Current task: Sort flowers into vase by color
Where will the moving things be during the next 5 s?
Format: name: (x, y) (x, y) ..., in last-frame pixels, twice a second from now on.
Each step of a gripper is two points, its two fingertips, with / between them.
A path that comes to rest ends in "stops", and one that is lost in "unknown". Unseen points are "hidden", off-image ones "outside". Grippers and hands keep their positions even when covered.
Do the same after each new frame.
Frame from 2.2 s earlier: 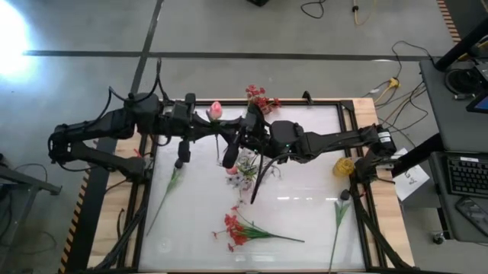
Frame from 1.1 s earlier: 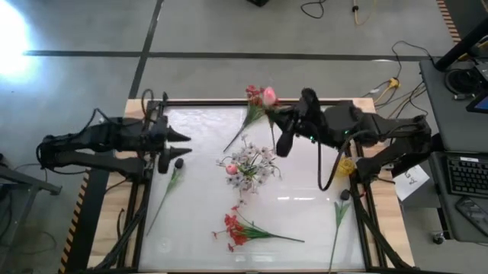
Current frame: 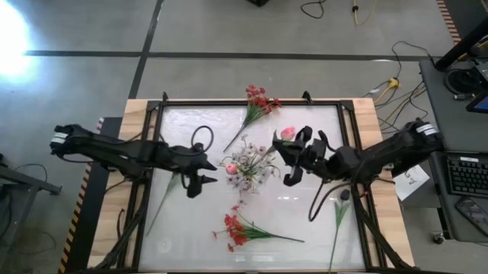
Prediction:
pink tulip: (274, 148) (271, 149) (269, 151) (270, 151) (266, 153) (259, 156) (254, 159) (253, 161) (255, 163) (259, 164) (262, 165)
robot's left gripper: (216, 170)/(216, 180) (230, 169)/(231, 179) (239, 174)/(241, 183) (241, 173)/(242, 182) (240, 173)/(242, 182) (241, 167)/(243, 176) (240, 166)/(242, 175) (228, 161)/(229, 170) (219, 152)/(221, 161) (208, 148)/(210, 157) (195, 143)/(198, 153)
robot's right gripper: (272, 140)/(272, 140) (270, 143)/(270, 143) (268, 145)/(268, 145) (269, 145)/(269, 145) (264, 148)/(264, 148) (255, 153)/(255, 153) (248, 156)/(248, 156) (248, 159)/(248, 159) (249, 161)/(253, 153) (263, 168)/(268, 156) (278, 196)/(284, 181)

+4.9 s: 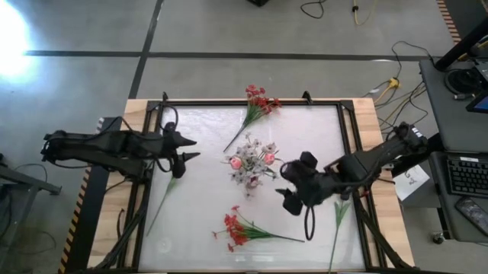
red flower bunch: (250, 231) (250, 231) (250, 231) (251, 231) (253, 231) (260, 229) (285, 202) (315, 158) (335, 139) (352, 128) (355, 127)
robot's left gripper: (197, 144)/(200, 153) (193, 144)/(195, 154) (193, 149)/(195, 158) (194, 150)/(195, 159) (193, 150)/(195, 159) (192, 153)/(193, 161) (193, 154)/(194, 160) (197, 156)/(198, 162) (206, 155)/(207, 161) (213, 152)/(215, 158) (220, 148)/(223, 153)
robot's right gripper: (276, 189)/(282, 174) (273, 232)/(279, 218) (252, 243)/(258, 228) (246, 240)/(252, 225) (256, 241)/(259, 230) (260, 236)/(261, 236) (288, 205)/(288, 205) (314, 161)/(314, 161) (331, 139)/(331, 139) (342, 133)/(342, 133) (341, 135)/(341, 135)

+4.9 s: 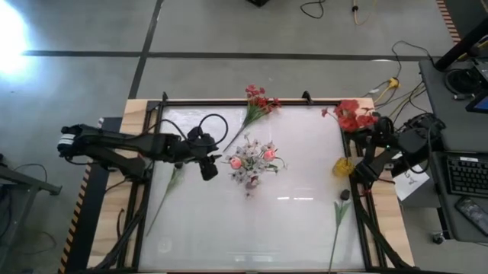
red flower bunch: (355, 128) (356, 124) (350, 124) (351, 123) (345, 126) (344, 124) (338, 134) (333, 141) (331, 144) stops
yellow glass vase: (344, 167) (344, 167) (344, 167) (344, 167) (343, 167) (338, 167) (332, 167) stops
robot's left gripper: (218, 149)/(221, 155) (223, 143)/(225, 148) (223, 143)/(226, 149) (223, 143)/(226, 149) (223, 143)/(226, 149) (223, 143)/(226, 149) (224, 143)/(226, 149) (216, 134)/(218, 140) (200, 130)/(203, 133) (223, 127)/(224, 128) (224, 123)/(231, 126)
robot's right gripper: (341, 135)/(341, 135) (341, 130)/(342, 130) (338, 132)/(338, 131) (341, 130)/(342, 129) (336, 133)/(336, 133) (335, 130)/(335, 130) (328, 137)/(329, 137) (325, 156)/(330, 151) (339, 173)/(344, 163) (350, 164)/(352, 156) (351, 123)/(355, 114)

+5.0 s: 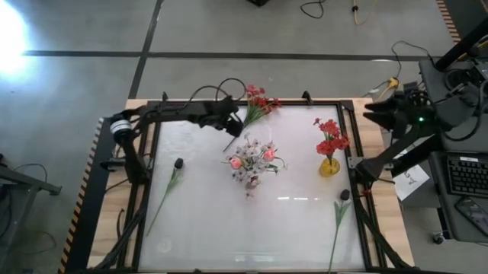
red flower bunch: (254, 113) (254, 113) (253, 113) (254, 114) (254, 115) (255, 116) (253, 110) (246, 114) (239, 128) stops
robot's left gripper: (224, 123)/(231, 126) (229, 118)/(237, 122) (233, 122)/(240, 126) (240, 130)/(244, 133) (242, 129)/(250, 134) (244, 133)/(251, 139) (242, 133)/(242, 134) (240, 92)/(240, 92) (223, 94)/(223, 94) (226, 120)/(233, 123) (230, 128)/(239, 132)
robot's right gripper: (351, 123)/(355, 114) (344, 127)/(349, 117) (342, 128)/(347, 118) (341, 125)/(347, 117) (338, 127)/(344, 120) (336, 129)/(342, 121) (335, 132)/(341, 124) (332, 128)/(337, 118) (328, 124)/(335, 113) (330, 122)/(337, 111) (333, 112)/(340, 105)

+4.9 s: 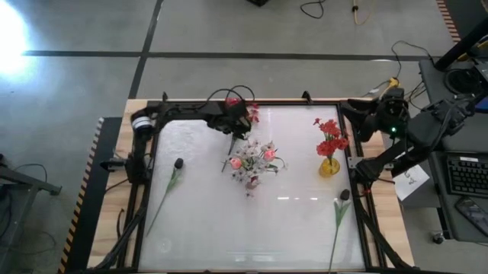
red flower bunch: (239, 128) (239, 127) (238, 111) (235, 75) (234, 79) (238, 103) (263, 103) (293, 98) (323, 96) (348, 114) (372, 107)
robot's left gripper: (228, 128)/(237, 132) (233, 128)/(240, 131) (237, 122)/(237, 122) (234, 83)/(234, 83) (231, 85)/(231, 85) (240, 116)/(240, 116) (237, 129)/(237, 129) (201, 120)/(201, 132) (184, 117)/(184, 129) (202, 119)/(206, 129) (217, 114)/(221, 123)
robot's right gripper: (335, 111)/(342, 103) (328, 118)/(336, 109) (328, 118)/(336, 108) (319, 115)/(328, 103) (277, 118)/(285, 103) (243, 122)/(249, 106) (231, 125)/(233, 118) (243, 116)/(243, 116) (308, 99)/(308, 99) (341, 124)/(341, 124) (356, 115)/(356, 115)

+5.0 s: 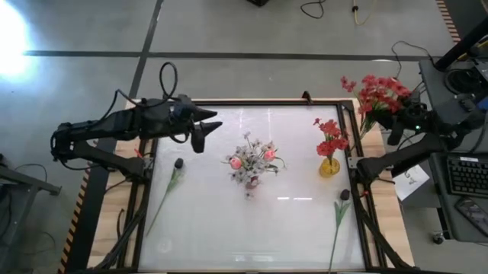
red flower bunch: (372, 107) (362, 115) (352, 123) (344, 128) (346, 133) (350, 133) (353, 132) stops
black tulip: (169, 189) (169, 189) (169, 189) (169, 189) (169, 189) (169, 189) (170, 187) (176, 179) (183, 171) (201, 155) (228, 134)
robot's left gripper: (217, 114)/(221, 123) (221, 113)/(226, 121) (202, 130)/(208, 136) (198, 146)/(205, 152) (193, 161)/(199, 167) (180, 169)/(188, 174) (170, 173)/(179, 178) (170, 178)/(178, 181) (179, 172)/(180, 173) (198, 123)/(198, 123) (220, 91)/(220, 91)
robot's right gripper: (356, 115)/(356, 115) (341, 126)/(341, 126) (338, 128)/(338, 128) (334, 134)/(337, 130) (349, 145)/(354, 135) (359, 149)/(362, 140) (361, 131)/(361, 123) (356, 114)/(355, 102) (346, 112)/(346, 98) (336, 115)/(336, 100) (288, 131)/(292, 117)

